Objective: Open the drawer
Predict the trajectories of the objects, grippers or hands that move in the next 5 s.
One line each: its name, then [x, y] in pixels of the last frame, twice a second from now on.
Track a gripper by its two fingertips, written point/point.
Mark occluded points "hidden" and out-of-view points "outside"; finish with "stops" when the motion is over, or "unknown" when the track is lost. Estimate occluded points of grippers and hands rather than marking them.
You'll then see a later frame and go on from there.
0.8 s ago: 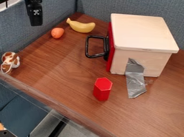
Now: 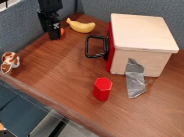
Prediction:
wooden drawer with red front and black handle: [127, 48] [127, 48] [127, 48] [127, 48] [127, 48] [127, 48] [126, 48] [124, 47] [122, 47] [109, 46] [101, 46]
black robot gripper: [46, 31]/[55, 39] [55, 35]/[66, 42] [63, 39]/[77, 44] [72, 42]/[88, 47] [75, 45]/[90, 48] [78, 47]/[89, 49] [79, 48]/[88, 50] [78, 48]/[85, 50] [77, 48]/[83, 49] [65, 46]/[70, 48] [57, 45]/[61, 47]

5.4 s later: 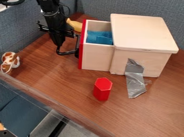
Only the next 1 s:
black robot gripper: [56, 45]/[60, 47] [53, 46]/[56, 47] [49, 44]/[53, 45]

